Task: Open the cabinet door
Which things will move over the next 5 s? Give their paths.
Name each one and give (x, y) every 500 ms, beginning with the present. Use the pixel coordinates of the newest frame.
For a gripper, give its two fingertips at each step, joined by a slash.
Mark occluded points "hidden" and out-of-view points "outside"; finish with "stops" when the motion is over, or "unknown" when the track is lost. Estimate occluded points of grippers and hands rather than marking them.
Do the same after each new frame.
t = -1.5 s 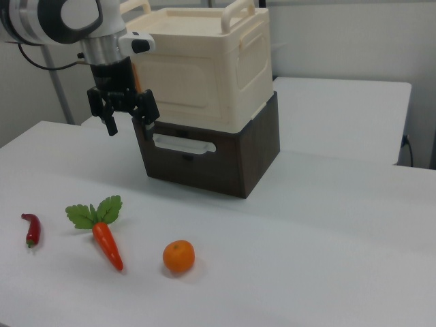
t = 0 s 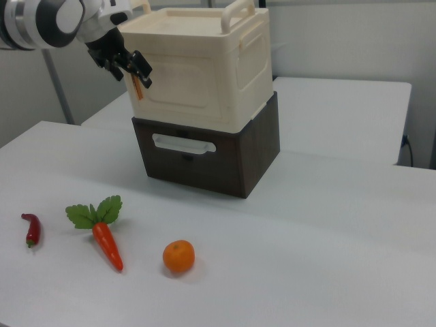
cream cabinet door with orange handle: (174, 87) (174, 87) (174, 87) (174, 88) (172, 89) (170, 90) (168, 91) (166, 94) (165, 97) (176, 109) (196, 116)
black robot gripper: (120, 80)/(148, 87) (124, 82)/(145, 88) (128, 85)/(142, 88) (128, 87)/(139, 89) (125, 89)/(133, 91) (116, 81)/(130, 84) (106, 67)/(130, 71) (108, 70)/(134, 71) (110, 73)/(138, 72) (112, 97)/(143, 93) (105, 124)/(139, 126)

